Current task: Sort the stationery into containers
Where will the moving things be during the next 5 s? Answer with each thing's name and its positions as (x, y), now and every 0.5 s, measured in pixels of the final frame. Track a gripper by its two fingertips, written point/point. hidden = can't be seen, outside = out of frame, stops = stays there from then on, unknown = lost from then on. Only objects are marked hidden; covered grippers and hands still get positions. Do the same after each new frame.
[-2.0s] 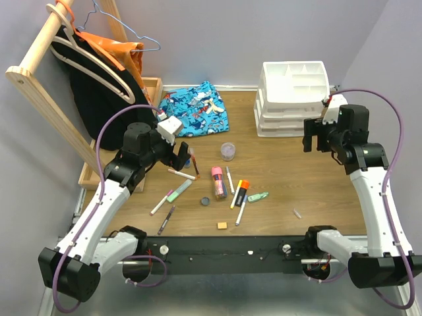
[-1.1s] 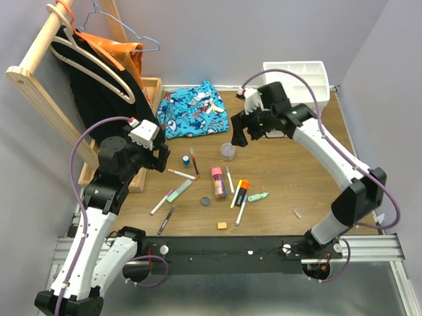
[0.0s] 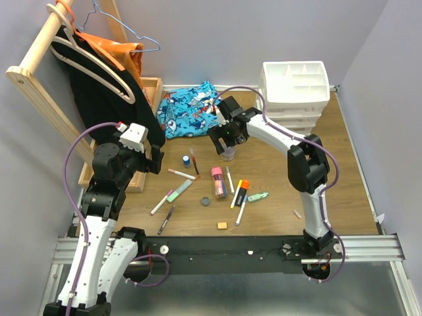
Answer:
small clear plastic jar: (228, 151) (228, 151) hidden hidden hidden hidden (276, 73) (274, 78) stops
robot's left gripper: (140, 144)/(163, 152) (140, 145)/(163, 152) (146, 146)/(167, 155) (162, 141)/(181, 154) (164, 140)/(183, 153) (166, 141)/(184, 153) (168, 139)/(186, 151) (169, 139)/(187, 151) (169, 138)/(187, 149) (156, 142)/(176, 152) (143, 148)/(166, 156)
robot's right gripper: (218, 153)/(235, 144) (220, 154)/(234, 146) (225, 140)/(236, 133) (228, 83)/(242, 74) (269, 69)/(284, 64) (270, 69)/(284, 65) (269, 74)/(283, 71) (268, 74)/(285, 72) (268, 76)/(287, 73) (219, 138)/(235, 132) (215, 168)/(230, 165)

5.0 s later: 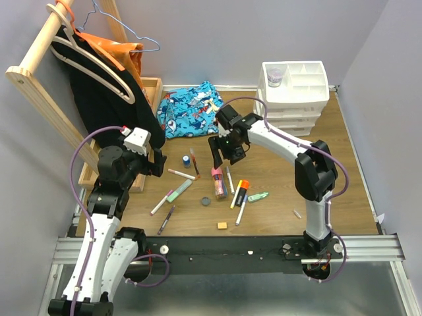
pink-capped pencil tube: (219, 182) (219, 182) (221, 177) (228, 163) (253, 119) (283, 72) (282, 74) (279, 76) (277, 79) stops
robot's left gripper: (143, 148)/(166, 156) (144, 152)/(166, 159) (145, 154)/(166, 161) (148, 152)/(169, 159) (162, 133)/(181, 144) (176, 125)/(194, 137) (181, 124)/(199, 136) (185, 126)/(202, 139) stops
robot's right gripper: (216, 168)/(230, 164) (210, 178)/(225, 174) (211, 177)/(221, 174) (219, 158)/(227, 155) (249, 85)/(260, 83) (282, 56)/(293, 56) (286, 61)/(297, 62) (280, 65)/(290, 65) (276, 66)/(286, 66) (274, 66)/(287, 66) (278, 56)/(294, 56)

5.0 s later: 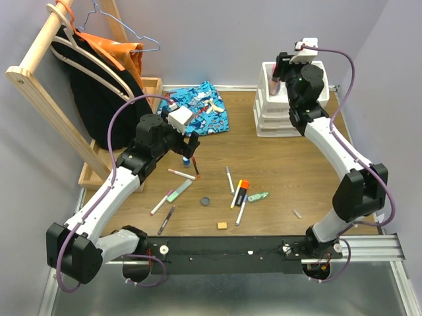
small blue cylinder: (187, 161) (187, 161) (187, 161) (187, 161) (187, 161) (187, 161) (187, 161) (195, 164) (203, 168) (203, 180) (201, 190)
robot's left gripper: (182, 128)/(200, 142) (176, 134)/(194, 148) (140, 128)/(164, 139) (135, 134)/(160, 144) (137, 137)/(161, 147) (137, 137)/(161, 147) (137, 138)/(162, 148) (138, 139)/(162, 148) (141, 142)/(165, 151) stops
robot's right gripper: (279, 56)/(294, 56) (243, 110)/(253, 100) (204, 148)/(205, 135) (188, 161)/(188, 148) (184, 159)/(185, 146) (184, 163)/(185, 150) (185, 165)/(185, 154) (184, 163)/(184, 158) (203, 169)/(203, 163) (202, 181)/(201, 175) (200, 194)/(199, 188)

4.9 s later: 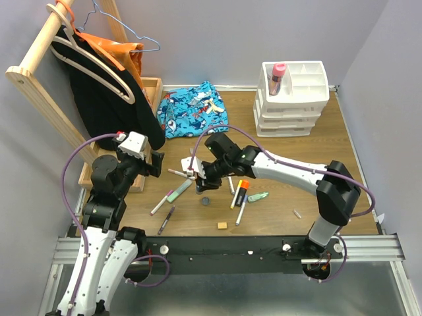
small blue cylinder: (200, 188) (206, 196) (206, 197) (205, 197) (204, 197) hidden hidden hidden (317, 75) (306, 82) (300, 90)
round grey cap: (206, 201) (206, 201) (206, 201) (205, 201) (204, 201) hidden hidden hidden (314, 79) (303, 86) (298, 94)
robot's left gripper: (140, 143)/(163, 152) (138, 143)/(162, 152) (137, 144)/(161, 152) (139, 146)/(163, 154) (139, 147)/(163, 154) (141, 146)/(164, 153) (140, 139)/(164, 148) (154, 126)/(175, 138) (165, 123)/(185, 135) stops
robot's right gripper: (199, 190)/(197, 183) (205, 199)/(204, 193) (205, 199)/(204, 193) (203, 199)/(202, 193) (202, 199)/(201, 194) (198, 202)/(197, 196) (194, 137)/(195, 130) (265, 80)/(270, 75) (315, 69)/(323, 68) (304, 78)/(311, 78) (300, 83)/(306, 83)

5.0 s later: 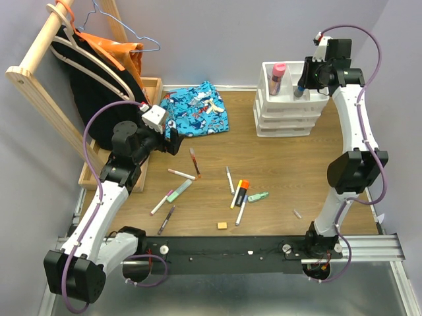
short translucent green highlighter: (258, 197) (258, 197) (258, 197) (258, 197) (258, 197) hidden (261, 199) (282, 131) (300, 93) (316, 89) (318, 86)
robot's left gripper: (164, 123)/(184, 134) (164, 122)/(184, 134) (164, 127)/(185, 139) (169, 139)/(187, 152) (169, 137)/(187, 150) (170, 137)/(188, 150) (170, 137)/(188, 150) (172, 129)/(191, 142) (176, 124)/(194, 138) stops
robot's right gripper: (300, 83)/(306, 83) (294, 86)/(308, 85) (299, 99)/(315, 98) (264, 154)/(271, 146) (263, 197)/(262, 185) (258, 203)/(255, 191) (256, 198)/(256, 198) (275, 126)/(275, 126) (302, 86)/(302, 86) (319, 83)/(319, 83) (319, 80)/(319, 80)

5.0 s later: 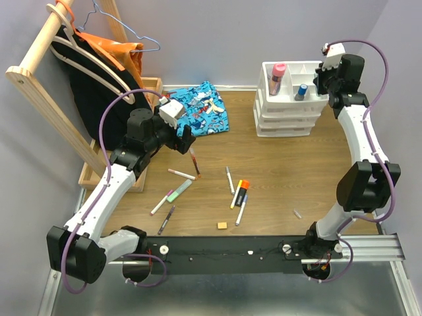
short translucent green highlighter: (318, 86) (318, 88) (318, 90) (317, 93) (317, 95) stops
robot's left gripper: (178, 124)/(196, 137) (179, 124)/(197, 137) (181, 124)/(199, 137) (183, 125)/(200, 138) (183, 130)/(200, 143) (168, 129)/(189, 137) (151, 131)/(174, 136) (149, 132)/(172, 136) (148, 134)/(171, 137) (147, 136)/(170, 138) (168, 130)/(188, 140)
robot's right gripper: (320, 80)/(320, 80) (319, 87)/(319, 87) (319, 87)/(328, 83) (315, 87)/(327, 81) (285, 174)/(288, 163) (232, 203)/(233, 189) (219, 221)/(220, 206) (220, 227)/(220, 213) (221, 229)/(220, 216) (219, 223)/(219, 223) (229, 153)/(229, 153)

